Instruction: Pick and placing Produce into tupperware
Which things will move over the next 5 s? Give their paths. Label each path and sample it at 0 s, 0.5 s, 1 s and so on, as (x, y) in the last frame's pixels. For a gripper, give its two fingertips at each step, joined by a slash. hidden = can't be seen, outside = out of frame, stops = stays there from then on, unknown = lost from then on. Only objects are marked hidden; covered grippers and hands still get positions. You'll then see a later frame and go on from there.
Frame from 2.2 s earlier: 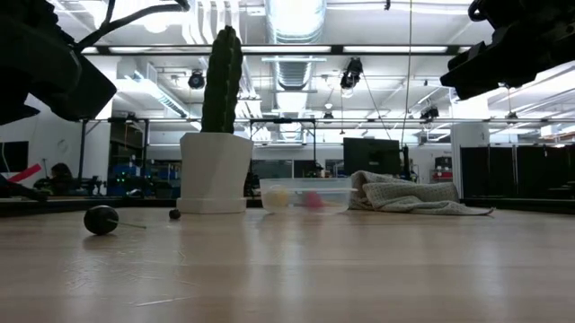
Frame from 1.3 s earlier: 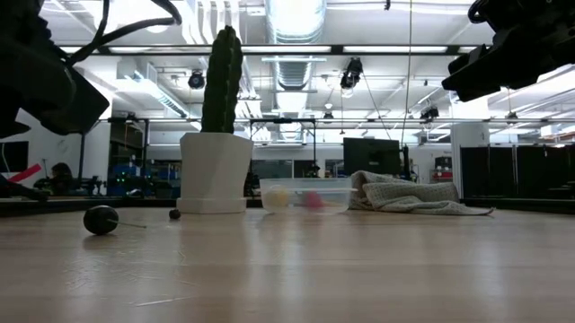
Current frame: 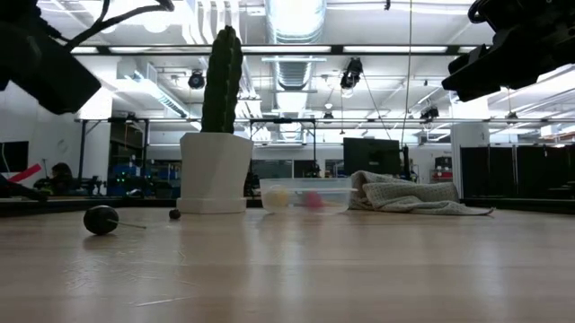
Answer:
red strawberry: hidden hidden (230, 137) (292, 149) (309, 168) (312, 182) (312, 201) stops
pink fruit: (313, 199) (313, 199) (313, 199) (313, 199) (313, 199) (316, 199) (328, 199) (335, 199) stops
robot's left gripper: outside (56, 147)/(56, 147) (226, 131)/(226, 131) (282, 148)/(282, 148) (297, 169)/(297, 169) (297, 168)/(297, 168) (301, 148)/(304, 147) (271, 27)/(273, 22) (215, 61)/(212, 55) (161, 121)/(144, 110) (115, 173)/(85, 166)
robot's right gripper: (447, 84)/(444, 85) (447, 82)/(444, 84) (445, 78)/(442, 80) (443, 73)/(440, 74) stops

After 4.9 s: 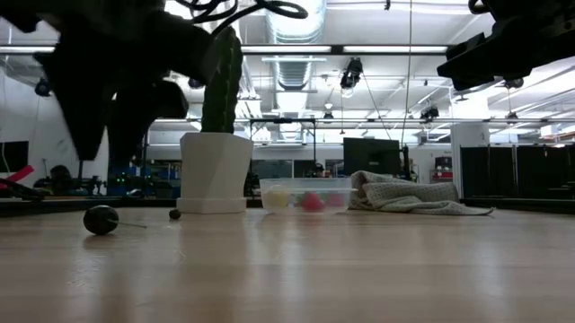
dark cherry with stem: (102, 220) (102, 220) (102, 220) (102, 220) (102, 220) (102, 220) (101, 220) (101, 220) (125, 215) (201, 183) (277, 150)
robot's left gripper: (123, 163)/(96, 154) (115, 196)/(83, 196) (122, 204)/(91, 205) (121, 208)/(90, 211) (127, 211)/(97, 213) (120, 224)/(89, 228) (119, 225)/(88, 229) (114, 226)/(96, 228) (132, 221)/(122, 222) (236, 171)/(234, 174) (289, 143)/(290, 146)

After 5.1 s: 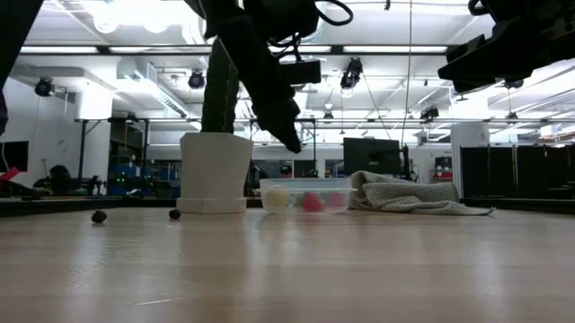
dark cherry with stem: (292, 144) (295, 163) (297, 183) (299, 198) stops
robot's left gripper: (296, 140)/(297, 143) (300, 150)/(301, 153) (305, 178)/(306, 182) (313, 170)/(314, 174) (312, 169)/(315, 176) (294, 115)/(294, 121) (206, 108)/(204, 109) (129, 163)/(124, 168) (111, 174)/(122, 178) (102, 194)/(113, 199) (100, 204)/(111, 209)

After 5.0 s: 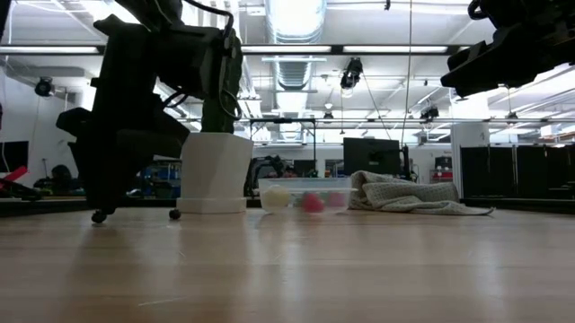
small dark berry: (99, 216) (99, 216) (99, 216) (99, 216) (100, 216) (113, 216) (139, 214) (169, 214) (201, 215) (233, 216) (232, 216)
robot's left gripper: (100, 204)/(111, 209) (98, 204)/(110, 209) (98, 204)/(109, 210) (98, 216)/(109, 222) (100, 217)/(110, 222) (107, 220)/(108, 220) (129, 212)/(130, 212) (170, 187)/(171, 187) (171, 188)/(171, 188) (186, 191)/(191, 192) (163, 206)/(171, 209)

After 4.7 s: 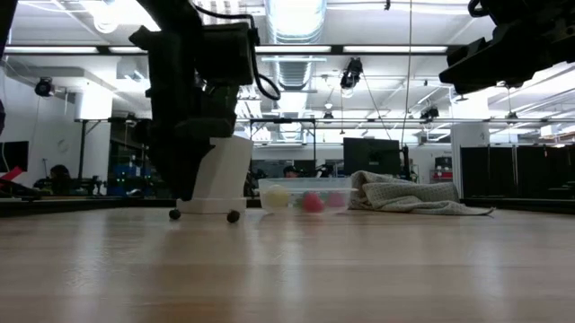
small dark berry: (175, 214) (175, 214) (175, 214) (176, 214) (180, 213) (185, 211) (204, 201) (249, 214) (284, 214) (281, 214) (278, 214)
robot's left gripper: (181, 194)/(190, 196) (173, 208)/(181, 210) (176, 211)/(185, 212) (177, 214)/(185, 216) (181, 215)/(182, 216) (182, 214)/(183, 214) (205, 200)/(206, 199) (257, 154)/(258, 154) (260, 151)/(260, 151) (252, 153)/(253, 151) (227, 179)/(240, 174)

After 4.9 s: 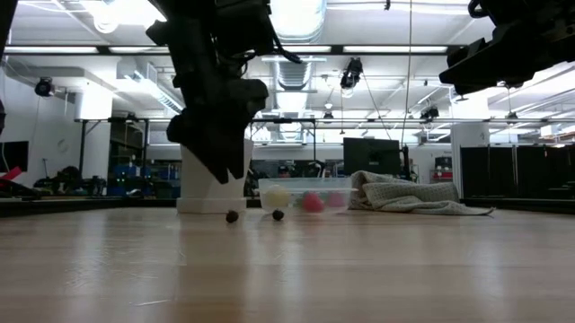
small dark berry: (232, 216) (232, 216) (232, 216) (232, 216) (232, 216) (232, 216) (232, 216) (231, 216) (248, 197) (273, 169) (293, 160)
robot's left gripper: (229, 176)/(241, 171) (224, 211)/(239, 207) (232, 215)/(247, 211) (232, 216)/(247, 212) (229, 219)/(240, 217) (225, 226)/(227, 226) (223, 227)/(224, 227) (230, 216)/(231, 215) (236, 203)/(237, 203) (281, 160)/(282, 160) (290, 150)/(291, 150)

